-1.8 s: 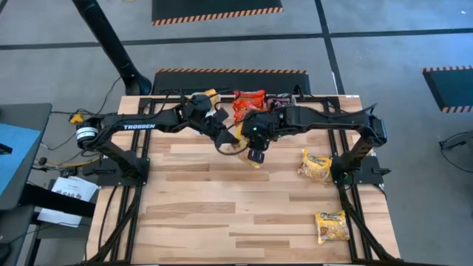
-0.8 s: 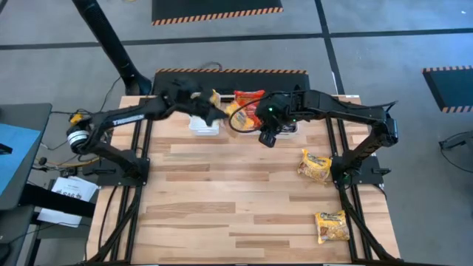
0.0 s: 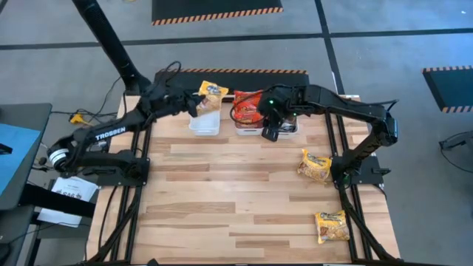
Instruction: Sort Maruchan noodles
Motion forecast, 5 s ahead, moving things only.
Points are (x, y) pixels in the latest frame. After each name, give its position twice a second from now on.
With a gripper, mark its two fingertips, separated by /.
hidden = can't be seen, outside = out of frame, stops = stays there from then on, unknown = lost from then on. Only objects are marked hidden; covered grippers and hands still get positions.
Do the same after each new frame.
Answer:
yellow noodle packet: (211, 98) (210, 99) (209, 100) (206, 107) (201, 115) stops
robot's left gripper: (205, 95)/(205, 95) (203, 97)/(203, 97) (202, 97)/(202, 97) (202, 100)/(203, 99) (197, 97)/(199, 96) (204, 97)/(204, 96) (200, 97)/(203, 99) (192, 116)/(195, 120) (197, 124)/(200, 128) (196, 115)/(199, 119) (203, 107)/(206, 110)

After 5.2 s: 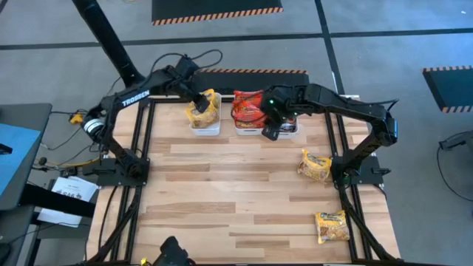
yellow noodle packet: (315, 167) (315, 167) (315, 167) (315, 167) (315, 167) (315, 167) (316, 167) (316, 168) (302, 167) (266, 162) (230, 157)
robot's left gripper: (204, 101)/(208, 104) (210, 106)/(213, 109) (202, 103)/(205, 107) (199, 109)/(202, 113) (199, 109)/(202, 113) (199, 109)/(202, 113) (199, 110)/(201, 115) (198, 111)/(200, 116) (197, 112)/(199, 117) stops
robot's right gripper: (261, 123)/(265, 115) (288, 143)/(292, 134) (307, 158)/(313, 151) (316, 170)/(325, 163) (308, 167)/(319, 164) (304, 173)/(315, 173) (309, 167)/(321, 171) (301, 173)/(311, 177) (304, 177)/(304, 177) (270, 178)/(270, 178) (231, 178)/(231, 178)

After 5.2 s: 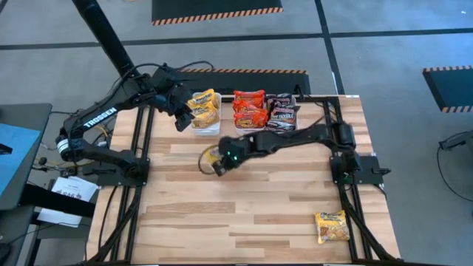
yellow noodle packet: (215, 155) (203, 119) (201, 112) (202, 113) (202, 114) (203, 117) stops
robot's left gripper: (192, 112)/(195, 117) (187, 98)/(190, 103) (180, 91)/(184, 96) (178, 93)/(182, 98) (176, 94)/(180, 99) (175, 96)/(179, 101) (175, 97)/(179, 101) (174, 101)/(178, 106) (190, 107)/(194, 111) (206, 115)/(209, 117) (206, 124)/(210, 127)
robot's right gripper: (222, 169)/(222, 169) (210, 126)/(210, 126) (206, 100)/(206, 100) (201, 114)/(201, 114) (202, 117)/(204, 116) (203, 115)/(208, 112) (196, 127)/(200, 125) (202, 112)/(204, 109) (234, 95)/(237, 90) (238, 90)/(241, 85) (240, 93)/(244, 88)

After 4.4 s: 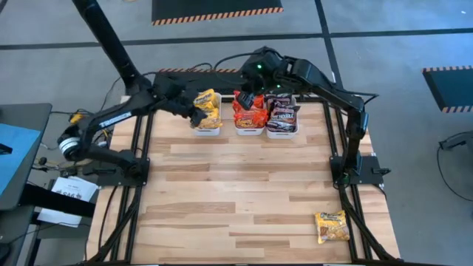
robot's left gripper: (203, 113)/(206, 116) (207, 123)/(210, 125) (204, 125)/(208, 127) (203, 120)/(207, 123) (210, 118)/(213, 120) (207, 112)/(210, 115) (200, 109)/(202, 113) (182, 114)/(184, 119) (181, 120)/(183, 124) stops
robot's right gripper: (238, 90)/(241, 85) (240, 93)/(244, 88) (240, 93)/(244, 88) (240, 93)/(244, 89) (240, 94)/(244, 89) (249, 108)/(252, 104) (259, 138)/(262, 133) (269, 170)/(273, 165) (295, 196)/(300, 192) (316, 222)/(322, 219) (332, 237)/(343, 231)

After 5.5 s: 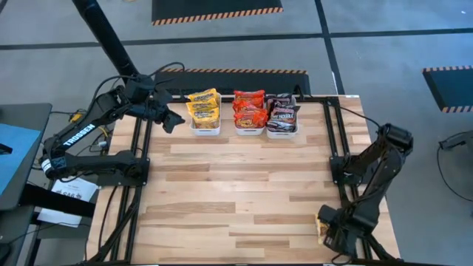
yellow noodle packet: (332, 227) (333, 228) (332, 231) (311, 223) (286, 209) (263, 186) (253, 163) (254, 156) stops
robot's left gripper: (182, 117)/(185, 120) (181, 117)/(184, 120) (181, 117)/(184, 120) (180, 120)/(183, 122) (186, 128)/(191, 129) (204, 139)/(208, 139) (221, 142)/(226, 142) (236, 143)/(241, 143) (243, 142)/(247, 142) (244, 141)/(248, 141) (244, 145)/(248, 145)
robot's right gripper: (332, 234)/(338, 224) (331, 234)/(335, 223) (328, 226)/(328, 226) (313, 223)/(313, 223) (292, 213)/(292, 213) (269, 190)/(269, 190) (256, 162)/(256, 162) (261, 157)/(261, 157) (261, 154)/(261, 154) (258, 156)/(259, 156) (253, 149)/(253, 149)

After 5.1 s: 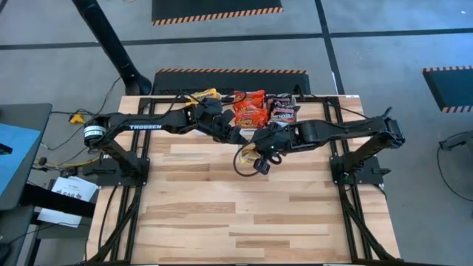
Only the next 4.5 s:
yellow noodle packet: (252, 153) (251, 154) (245, 156) (226, 134) (207, 112) (205, 113) (207, 116) stops
robot's left gripper: (244, 144)/(248, 144) (246, 144)/(247, 144) (242, 145)/(242, 145) (221, 121)/(221, 121) (195, 99)/(195, 99) (198, 106)/(198, 106) (201, 110)/(201, 110) (200, 110)/(201, 111) (197, 104)/(199, 106) (200, 102)/(201, 104)
robot's right gripper: (253, 148)/(253, 148) (253, 149)/(253, 147) (252, 151)/(255, 145) (249, 145)/(252, 137) (249, 133)/(254, 126) (251, 122)/(256, 116) stops

